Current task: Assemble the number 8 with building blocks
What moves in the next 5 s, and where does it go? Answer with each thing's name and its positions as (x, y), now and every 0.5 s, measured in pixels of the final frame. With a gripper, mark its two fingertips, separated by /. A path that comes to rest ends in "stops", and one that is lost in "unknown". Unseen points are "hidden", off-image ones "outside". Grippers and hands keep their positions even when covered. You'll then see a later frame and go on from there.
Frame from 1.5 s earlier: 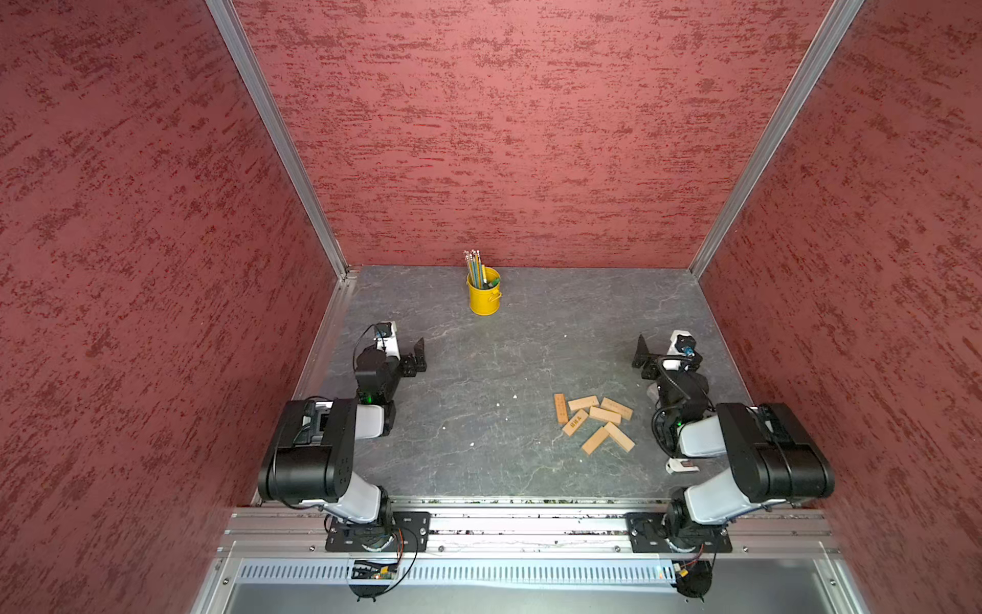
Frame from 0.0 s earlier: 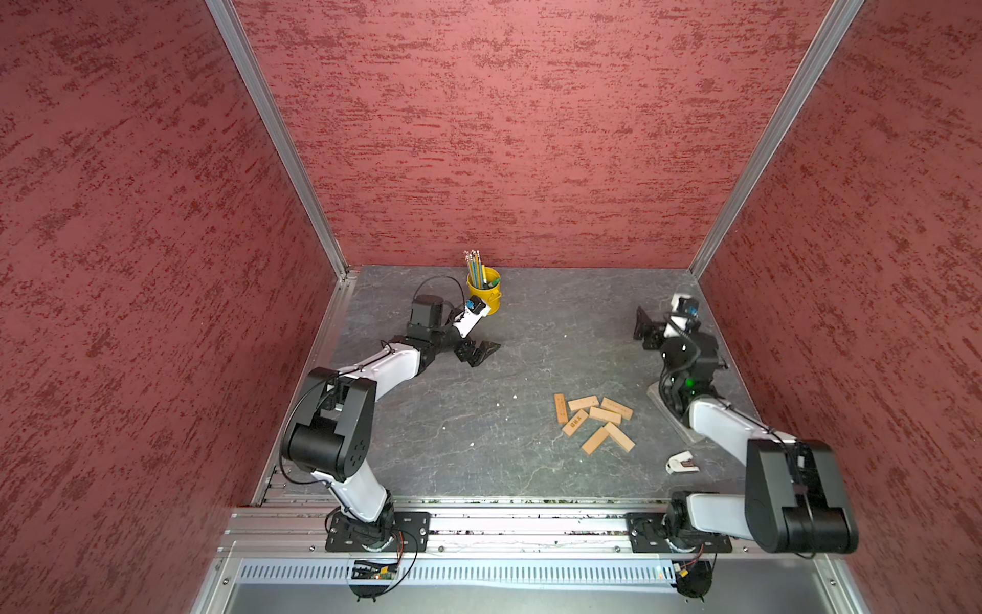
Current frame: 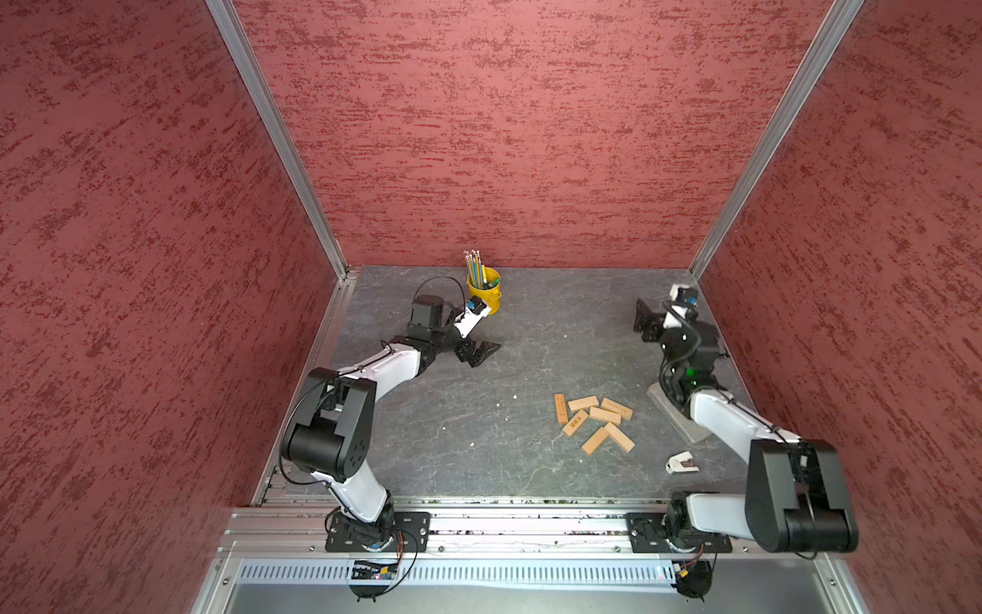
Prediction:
wooden block: (560, 408) (560, 408) (560, 408) (560, 408) (560, 408) hidden hidden hidden hidden (523, 391) (522, 391)
robot's left gripper: (479, 321)/(499, 347) (470, 330)/(492, 358) (460, 326)/(483, 353) stops
robot's right gripper: (638, 301)/(670, 302) (551, 362)/(567, 361) (546, 387)/(561, 388) (554, 398)/(572, 400) (547, 407)/(563, 409) (557, 411)/(573, 414) (563, 413)/(572, 415) (542, 384)/(547, 384) (523, 387)/(528, 387) (502, 390)/(530, 391) (509, 384)/(532, 381)

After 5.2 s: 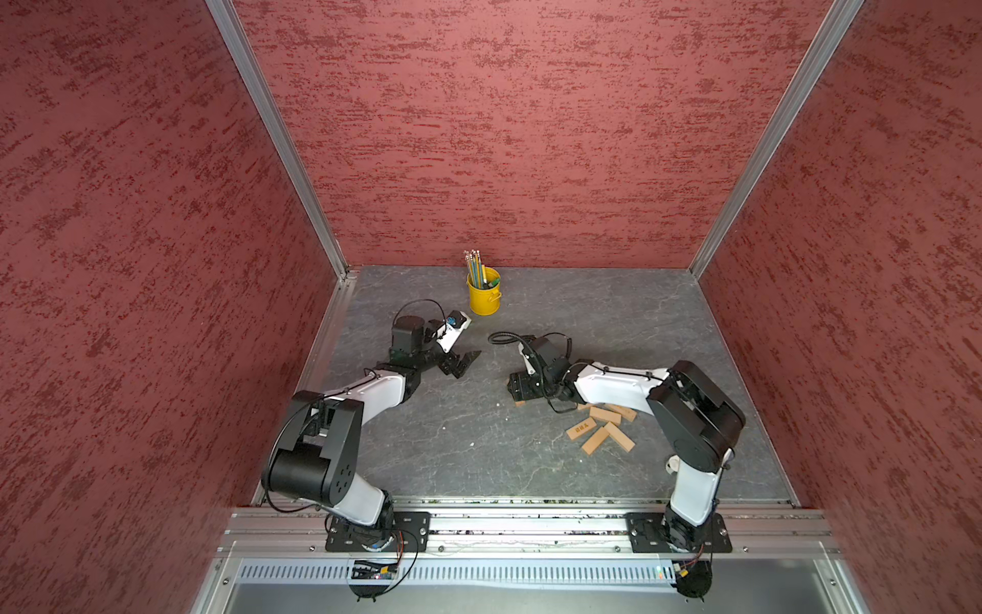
robot's right gripper: (509, 387)/(533, 383) (514, 387)/(531, 383) (518, 388)/(530, 388) (520, 389)/(530, 390) (507, 389)/(541, 391) (554, 367)/(583, 348) (594, 429)/(601, 397) (594, 399)/(603, 369) (603, 404)/(605, 374) (600, 404)/(599, 375) (588, 410)/(586, 383)

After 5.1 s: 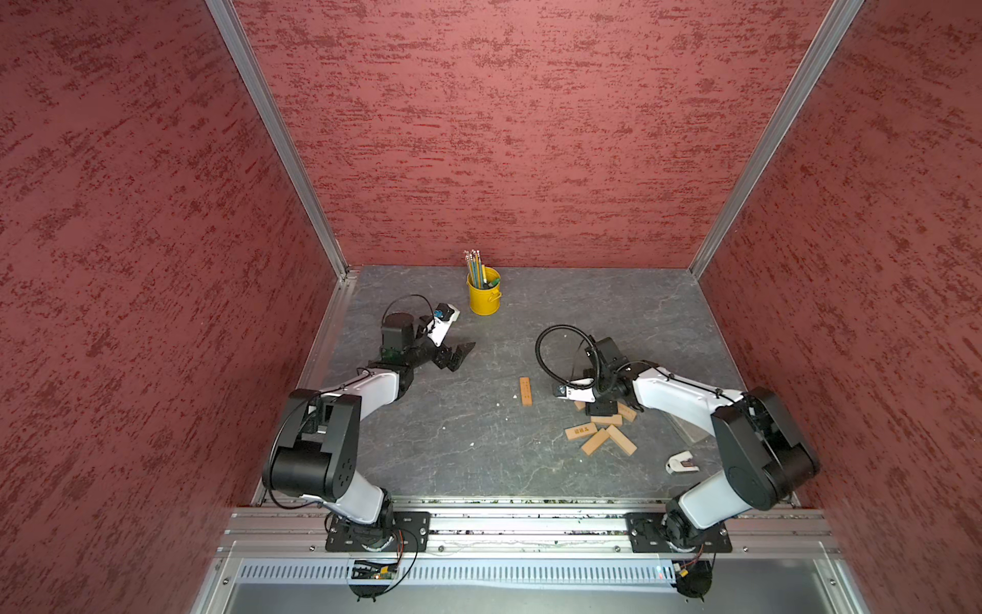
robot's right gripper: (587, 409)/(585, 385) (582, 406)/(582, 393) (575, 402)/(576, 393) (560, 379)/(560, 370) (552, 382)/(550, 373) (544, 382)/(542, 373) (540, 383)/(539, 374) (539, 382)/(537, 373) (536, 386)/(533, 358) (554, 382)/(561, 345) (578, 424)/(578, 387)

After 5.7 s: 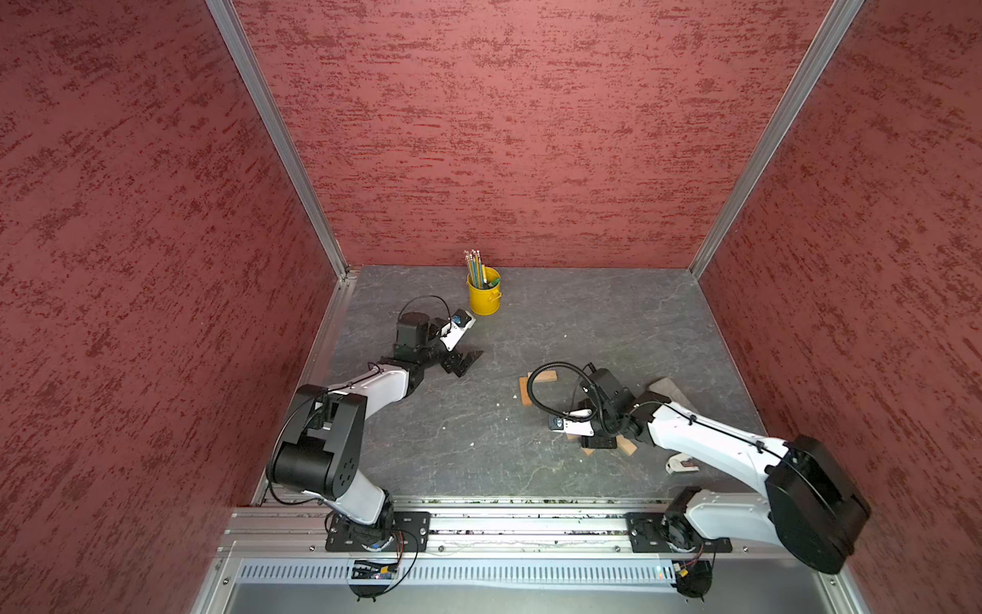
robot's right gripper: (580, 440)/(577, 417) (580, 440)/(577, 423) (578, 440)/(575, 422) (583, 441)/(580, 424) (583, 446)/(581, 428) (579, 453)/(577, 430) (587, 448)/(585, 407) (582, 448)/(579, 427) (578, 443)/(577, 433) (565, 409)/(563, 399) (558, 407)/(556, 397)

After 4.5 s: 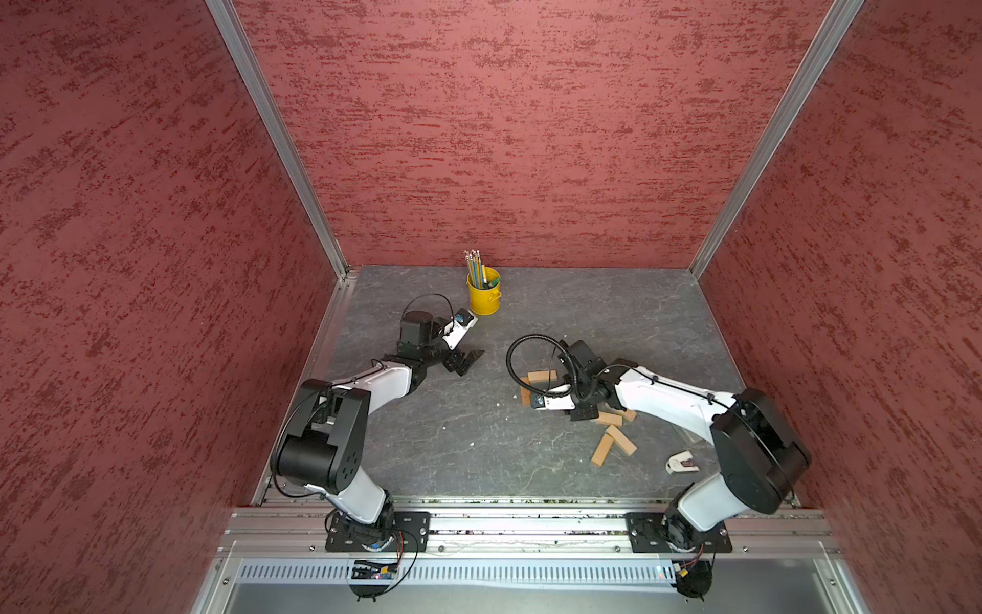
robot's right gripper: (565, 409)/(563, 399) (558, 407)/(556, 397) (552, 408)/(551, 399) (550, 407)/(548, 397) (549, 406)/(547, 397) (547, 405)/(545, 394) (548, 408)/(546, 395) (549, 397)/(551, 359) (590, 346)/(614, 321) (623, 425)/(639, 401) (622, 416)/(636, 399)

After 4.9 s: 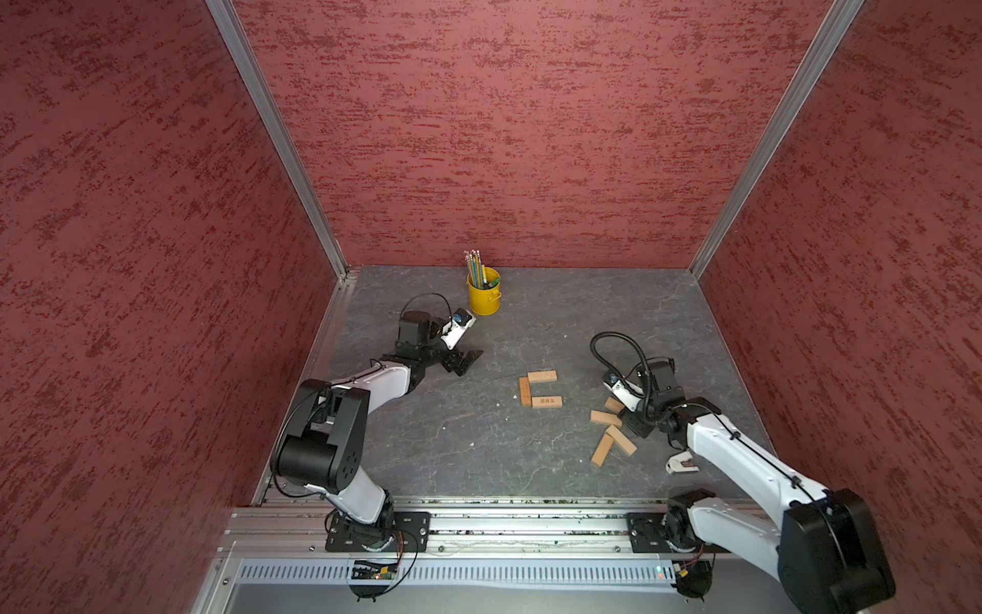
wooden block: (620, 410) (618, 408) (617, 408) (616, 407) (603, 387) hidden hidden (525, 425) stops
robot's left gripper: (458, 327)/(481, 352) (458, 327)/(481, 352) (457, 327)/(480, 352) (455, 326)/(478, 351) (454, 325)/(477, 349) (454, 318)/(478, 341) (459, 312)/(486, 336) (446, 310)/(474, 331) stops
robot's right gripper: (623, 416)/(637, 398) (616, 410)/(629, 394) (612, 415)/(623, 399) (614, 411)/(619, 405) (607, 377)/(614, 372) (565, 403)/(574, 401) (526, 433)/(535, 433) (518, 419)/(528, 419) (523, 419)/(533, 419) stops

